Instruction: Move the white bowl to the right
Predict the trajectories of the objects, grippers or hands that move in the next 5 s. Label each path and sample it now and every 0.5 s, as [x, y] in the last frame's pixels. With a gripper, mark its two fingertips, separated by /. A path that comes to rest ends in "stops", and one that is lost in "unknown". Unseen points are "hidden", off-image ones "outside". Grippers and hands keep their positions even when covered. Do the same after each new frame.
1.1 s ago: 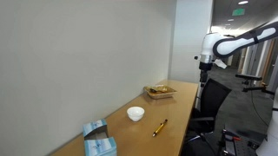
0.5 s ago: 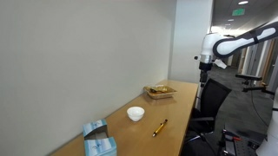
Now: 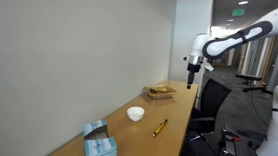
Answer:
white bowl: [136, 114] [136, 114] [136, 114] [136, 114] [135, 114] [135, 114] [138, 112] [148, 106] [160, 103] [165, 104] [165, 106]
gripper: [188, 84]/[188, 88] [167, 93]/[165, 96] [152, 102]/[149, 104] [146, 107]/[143, 108] [143, 110]/[139, 111] [141, 112]/[140, 112] [141, 110]/[141, 110] [149, 101]/[149, 101] [163, 101]/[163, 101] [166, 101]/[166, 101] [166, 104]/[166, 104]

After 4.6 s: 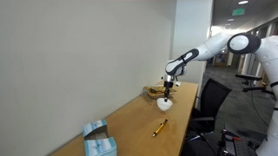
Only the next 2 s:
gripper: [166, 101]/[166, 101] [166, 104]/[166, 104] [167, 103]/[166, 104] [171, 97]/[170, 99] [173, 94]/[172, 97]

